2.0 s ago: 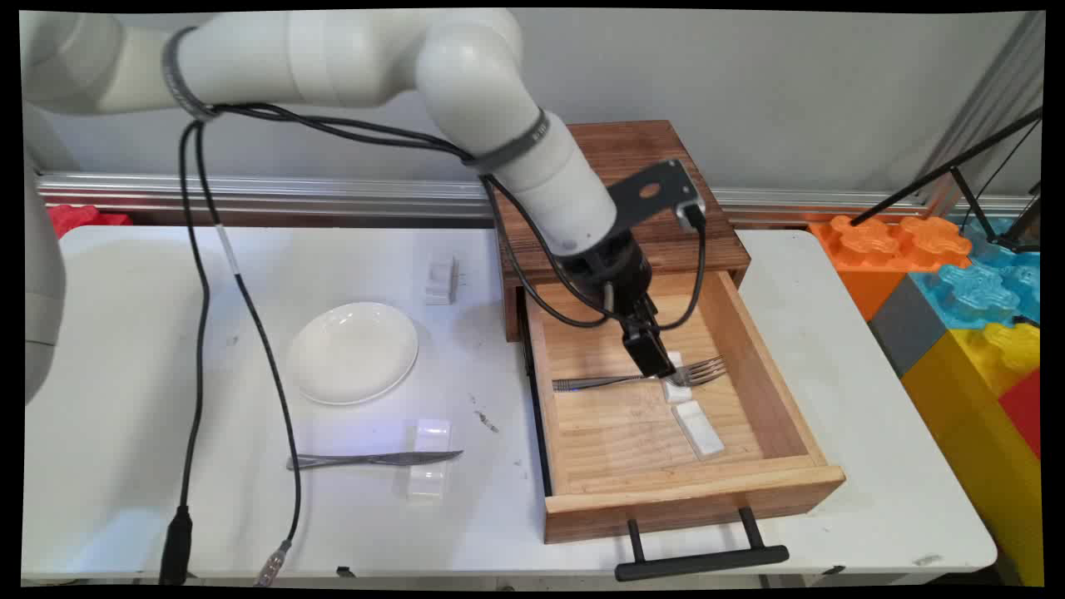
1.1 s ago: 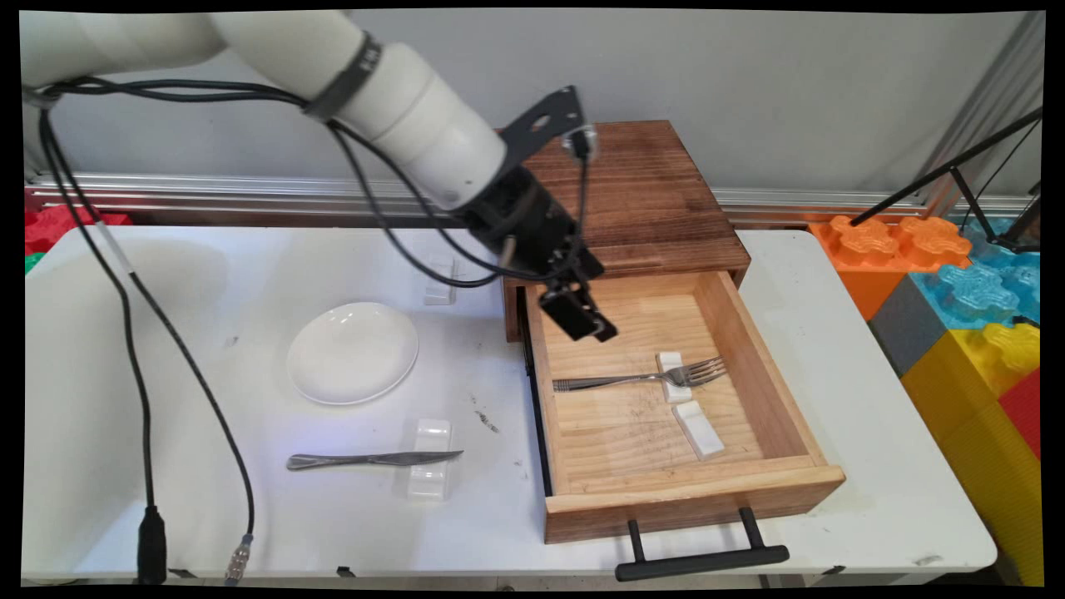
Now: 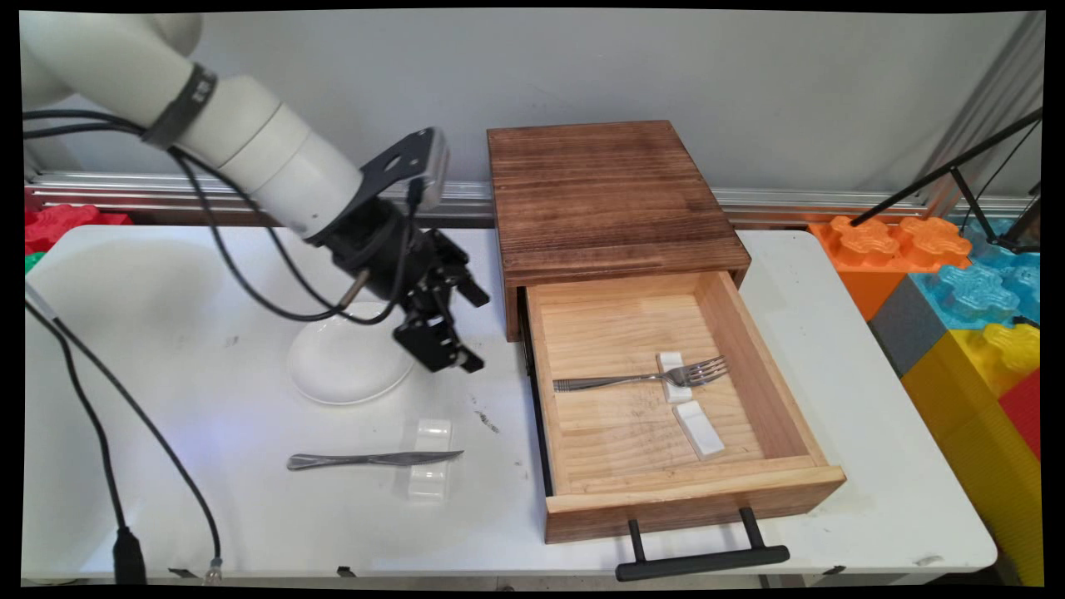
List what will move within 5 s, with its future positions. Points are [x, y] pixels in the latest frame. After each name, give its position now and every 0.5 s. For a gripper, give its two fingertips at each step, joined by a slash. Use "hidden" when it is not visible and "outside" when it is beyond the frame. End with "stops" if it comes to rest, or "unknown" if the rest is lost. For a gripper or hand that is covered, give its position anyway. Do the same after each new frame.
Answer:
black robot gripper: [479, 366]/[486, 301] [434, 387]/[444, 320] [401, 403]/[413, 336] [395, 423]/[405, 356] [376, 449]/[389, 383] [369, 473]/[382, 405] [366, 484]/[381, 416] [367, 485]/[381, 417] [368, 485]/[381, 419] [371, 477]/[381, 429] [379, 461]/[382, 449]

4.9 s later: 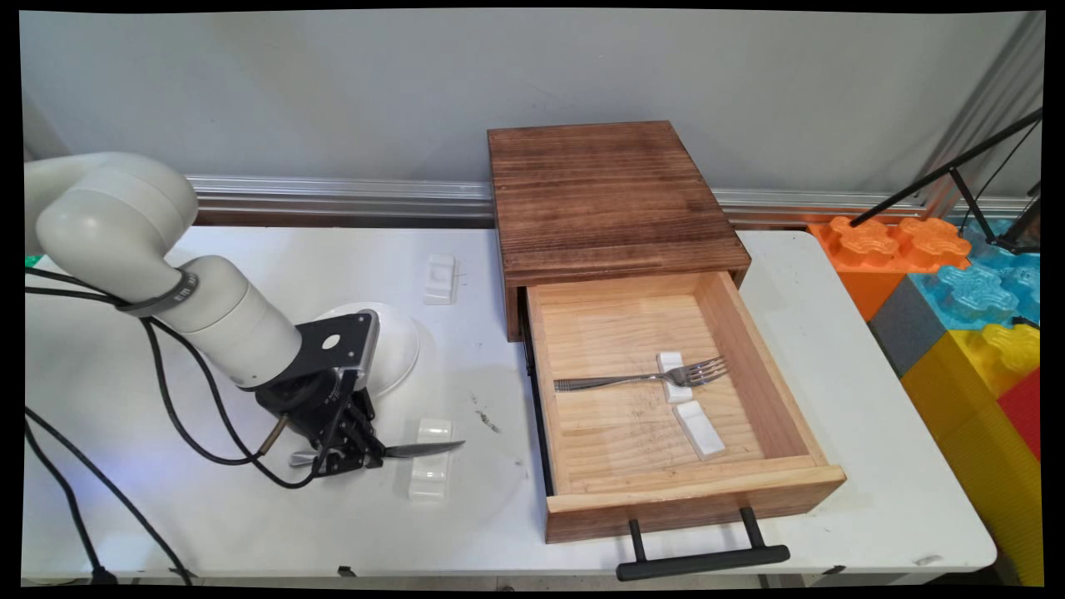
silver table knife: [376, 453] [373, 451] [374, 441] [382, 416] [400, 398] [465, 384] [535, 377] [603, 374] [654, 373] [676, 385] [674, 400]
black robot gripper: [379, 461]/[383, 449] [375, 461]/[378, 448] [377, 449]/[381, 436] [382, 426]/[386, 411] [403, 408]/[405, 393] [467, 395]/[469, 379] [536, 389]/[536, 373] [605, 387]/[602, 370] [655, 386]/[650, 368] [675, 397]/[670, 379] [672, 412]/[667, 395]

